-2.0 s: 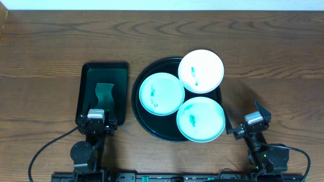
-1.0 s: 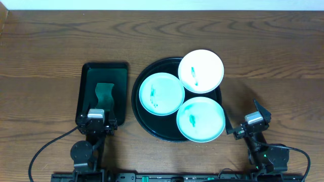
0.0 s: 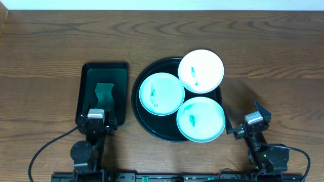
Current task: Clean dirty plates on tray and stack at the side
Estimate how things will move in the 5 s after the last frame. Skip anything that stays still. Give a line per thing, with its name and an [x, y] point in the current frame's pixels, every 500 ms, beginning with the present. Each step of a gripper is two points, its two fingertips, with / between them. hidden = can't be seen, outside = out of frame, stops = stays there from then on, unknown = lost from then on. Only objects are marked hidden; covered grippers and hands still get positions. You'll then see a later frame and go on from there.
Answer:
robot's left gripper: [91, 102]/[111, 104] [91, 102]/[111, 104] [91, 102]/[111, 104] [91, 102]/[111, 104] [91, 102]/[111, 104] [87, 102]/[112, 103] [79, 97]/[106, 95] [99, 93]/[122, 89] [90, 84]/[113, 77] [75, 85]/[101, 80] [74, 85]/[101, 80]
robot's right gripper: [224, 109]/[252, 100] [224, 109]/[252, 100] [224, 109]/[252, 100] [224, 109]/[252, 100] [224, 109]/[251, 99] [221, 111]/[246, 99] [220, 88]/[245, 75] [213, 76]/[232, 72] [186, 82]/[199, 82] [184, 91]/[191, 91] [180, 92]/[188, 91]

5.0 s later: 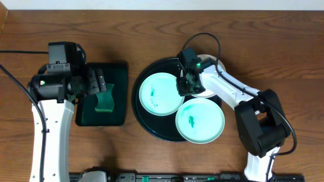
green sponge: [105, 98] [105, 98] [105, 98] [105, 98] [104, 97] [102, 92] [102, 88] [113, 90] [138, 96] [149, 103] [152, 104]
robot's left gripper: [74, 85]/[101, 80] [74, 85]/[101, 81] [76, 85]/[102, 82] [84, 88]/[106, 87] [97, 95]/[110, 95] [107, 98]/[108, 98] [97, 82]/[98, 82] [108, 85]/[109, 84] [139, 98]/[140, 97] [149, 101]/[150, 101] [157, 100]/[158, 100]
robot's right gripper: [180, 92]/[188, 91] [181, 91]/[187, 90] [179, 97]/[185, 96] [180, 95]/[180, 95] stops

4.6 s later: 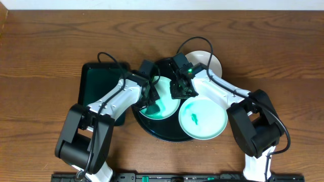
green sponge: [151, 104] [153, 104] [154, 102] [155, 101] [154, 102] [150, 103] [140, 91] [129, 75] [112, 79] [108, 81] [108, 81]
mint green plate: [158, 98] [158, 98] [158, 98] [157, 97] [157, 98] [156, 98] [156, 98] [156, 98] [155, 99] hidden [168, 71]
robot's left gripper: [149, 103]/[150, 102] [155, 100]/[156, 99] [153, 101]/[154, 101] [150, 99]/[152, 99] [155, 98]/[156, 98] [145, 102]/[147, 102] [148, 100]/[149, 100] [136, 76]/[137, 76] [105, 78]/[106, 77] stops
robot's right gripper: [178, 94]/[178, 94] [178, 95]/[178, 95] [178, 95]/[178, 95] [178, 95]/[178, 95] [178, 95]/[178, 95] [177, 95]/[177, 95] [177, 95]/[177, 95] [177, 95]/[177, 95] [174, 93]/[174, 93] [183, 77]/[183, 77] [184, 70]/[184, 70]

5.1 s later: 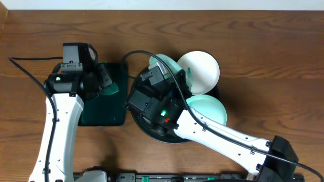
green sponge: [108, 81] [108, 82] [108, 83] [108, 83] [108, 84] [108, 85] [110, 87] [127, 93] [147, 101] [160, 117] [157, 106]
mint green plate: [168, 71] [211, 70] [245, 72] [240, 81] stops
mint green plate: [202, 117] [202, 117] [202, 117] [202, 117] [202, 117] [201, 117] [173, 111] [167, 110] [166, 111] [165, 111] [165, 106]
robot's left gripper: [105, 78]/[106, 77] [105, 80]/[106, 79] [105, 80]/[106, 79] [105, 80]/[106, 79] [105, 82]/[107, 81] [105, 82]/[107, 82] [106, 83]/[107, 82] [123, 87]/[124, 86] [145, 98]/[147, 97] [159, 115]/[161, 115] [155, 104]/[156, 104]
robot's right gripper: [182, 72]/[182, 72] [219, 61]/[219, 61] [265, 80]/[265, 80] [258, 88]/[263, 90] [235, 97]/[241, 99] [218, 116]/[223, 116] [197, 105]/[197, 105] [187, 107]/[187, 107] stops

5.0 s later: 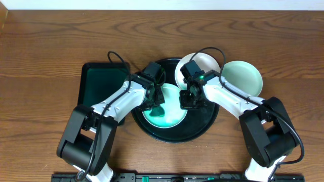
green sponge: [157, 106] [159, 108] [159, 110] [159, 108] [164, 109] [162, 108] [158, 107] [148, 99] [116, 87] [111, 86] [107, 85]
mint green plate: [165, 106] [165, 106] [165, 106] [165, 106] [164, 105] [165, 104] [165, 105] [165, 105] [164, 106] [172, 93] [179, 82]
robot's left gripper: [155, 104]/[156, 104] [154, 109]/[155, 109] [163, 107]/[164, 107] [155, 106]/[156, 105] [167, 105]/[168, 105] [153, 105]/[154, 105] [163, 104]/[164, 104] [144, 97]/[146, 96] [114, 84]/[116, 84] [104, 83]/[105, 82] [104, 82]/[105, 82]
robot's right gripper: [186, 107]/[186, 107] [186, 107]/[186, 107] [186, 107]/[186, 107] [186, 107]/[186, 107] [186, 107]/[186, 107] [187, 106]/[187, 106] [187, 106]/[187, 106] [187, 106]/[187, 106] [186, 106]/[186, 106] [193, 91]/[193, 91] [199, 78]/[199, 78]

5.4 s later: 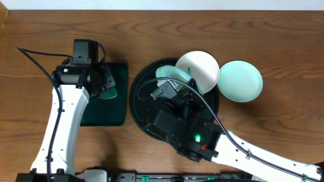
green sponge: [107, 85] [107, 85] [107, 85] [107, 84] [107, 84] [107, 84] [107, 84] [107, 84] [107, 84] [113, 85] [127, 88]
mint green plate: [178, 82] [187, 85] [206, 83] [225, 81] [240, 79] stops
white plate: [196, 72] [196, 72] [196, 72] [196, 72] [196, 72] [196, 73] [194, 74] [194, 74] [192, 77] [183, 87] [176, 96]
robot's left gripper: [104, 82]/[105, 82] [104, 82]/[105, 82] [104, 82]/[106, 82] [104, 82]/[105, 81] [104, 81]/[105, 81] [104, 81]/[105, 81] [104, 81]/[105, 81] [104, 81]/[105, 81] [104, 81]/[106, 81] [104, 81]/[106, 81] [124, 85]/[126, 85]
robot's right gripper: [192, 80]/[192, 80] [213, 75]/[213, 75] [279, 76]/[279, 76] [261, 79]/[264, 81] [245, 61]/[252, 61] [210, 64]/[219, 60] [210, 64]/[213, 62] [210, 63]/[211, 62] [210, 68]/[210, 68] [197, 84]/[197, 84] [197, 94]/[197, 94]

